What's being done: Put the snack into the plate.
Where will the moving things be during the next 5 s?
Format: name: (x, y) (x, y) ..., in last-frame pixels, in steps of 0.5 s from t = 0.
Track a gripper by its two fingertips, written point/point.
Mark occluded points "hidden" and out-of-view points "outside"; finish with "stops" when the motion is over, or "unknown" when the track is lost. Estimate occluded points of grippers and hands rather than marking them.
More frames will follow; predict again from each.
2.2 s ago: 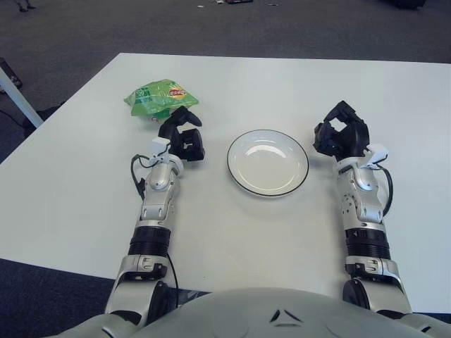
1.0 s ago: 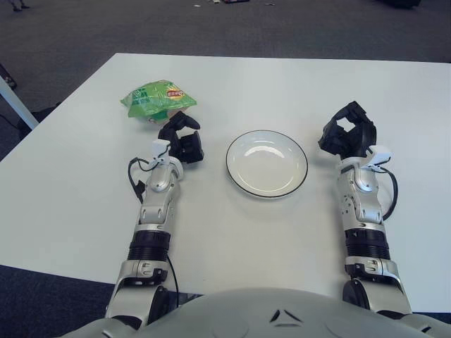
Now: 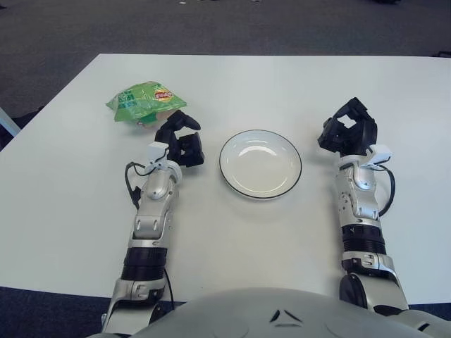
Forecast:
left gripper: (197, 133)/(200, 129) (178, 127)/(185, 124) (157, 117)/(166, 115) (143, 100)/(151, 99) (139, 92)/(142, 85) (136, 100)/(135, 84) (131, 109)/(131, 81) (120, 124)/(134, 74) (120, 131)/(140, 72) (130, 131)/(147, 72) (142, 129)/(154, 71)

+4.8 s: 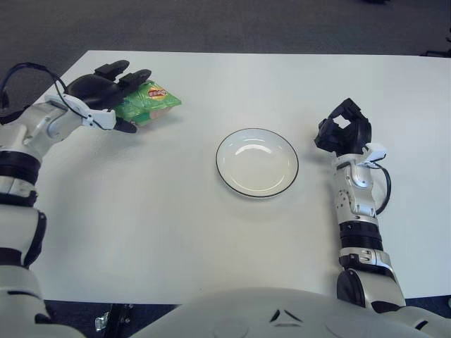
green chip bag: (139, 102) (147, 98) (151, 94) (147, 96) (138, 102) (134, 104) (131, 103) (146, 99) (169, 99) (193, 102) (209, 111)
left gripper: (137, 130)/(151, 72) (150, 127)/(159, 70) (159, 130)/(166, 73) (154, 128)/(162, 82) (151, 124)/(156, 94) (147, 119)/(154, 100) (144, 116)/(152, 99) (154, 108)/(162, 87) (169, 102)/(177, 79) (185, 100)/(195, 76) (206, 109)/(219, 91)
right gripper: (326, 120)/(328, 118) (324, 120)/(327, 118) (323, 119)/(326, 117) (322, 119)/(324, 117) (320, 120)/(323, 118) (319, 121)/(322, 119) (318, 122)/(321, 120) (317, 122)/(320, 120) (316, 124)/(319, 121) (314, 125)/(317, 123) (313, 126)/(316, 123)

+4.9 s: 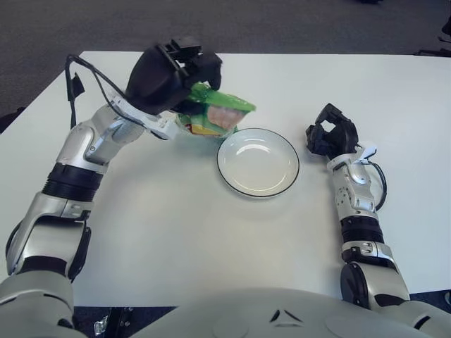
green chip bag: (208, 111) (214, 111) (216, 121) (219, 132) stops
left gripper: (203, 108)/(216, 89) (217, 112)/(234, 95) (223, 104)/(242, 88) (230, 96)/(251, 82) (235, 97)/(256, 83) (207, 110)/(223, 95) (179, 133)/(211, 108) (173, 140)/(209, 100) (177, 142)/(214, 90) (185, 139)/(220, 80) (194, 136)/(223, 82)

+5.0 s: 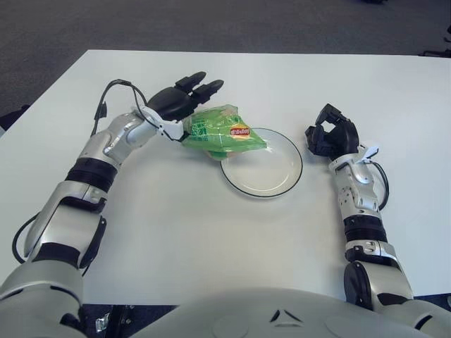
green chip bag: (222, 132) (225, 136) (229, 139) (233, 143) (239, 148) (234, 145) (228, 139) (227, 130) (236, 117) (251, 116) (264, 119)
white plate with dark rim: (261, 162) (266, 163) (271, 164) (276, 167) (282, 172) stops
left gripper: (194, 136)/(223, 82) (200, 140)/(234, 92) (206, 144)/(245, 102) (212, 148)/(249, 112) (219, 151)/(249, 123) (218, 145)/(245, 121) (216, 136)/(240, 116) (215, 123)/(238, 105) (221, 106)/(244, 88) (235, 103)/(261, 85) (248, 104)/(277, 87)

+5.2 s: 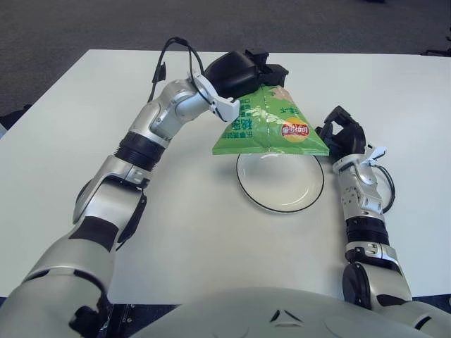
green chip bag: (268, 121) (276, 127) (280, 135) (283, 147) (284, 158) (280, 168) (276, 170) (272, 169) stops
white plate with dark rim: (280, 174) (278, 174) (278, 174) (278, 174) (276, 172) (274, 172) (271, 171) (269, 169) (267, 167) stops
left gripper: (251, 106)/(281, 88) (259, 111)/(291, 96) (263, 123)/(297, 105) (255, 139)/(300, 119) (253, 151)/(303, 132) (255, 159)/(305, 142) (249, 166)/(300, 146) (240, 174)/(292, 147) (230, 181)/(284, 148) (224, 178)/(278, 139) (217, 164)/(276, 117)
right gripper: (320, 127)/(325, 123) (333, 127)/(339, 120) (336, 126)/(342, 119) (336, 126)/(342, 119) (336, 125)/(342, 119) (334, 125)/(340, 119) stops

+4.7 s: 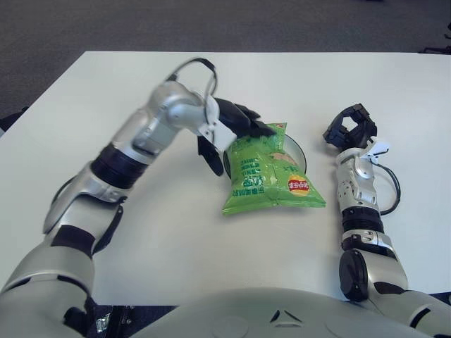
left gripper: (221, 175)/(276, 133) (215, 157)/(276, 106) (208, 146)/(254, 83) (201, 134)/(232, 61) (191, 121)/(205, 47) (182, 100)/(180, 54) (182, 90)/(172, 72) (185, 105)/(172, 87) (176, 129)/(166, 105) (170, 122)/(173, 119) (166, 125)/(170, 119)

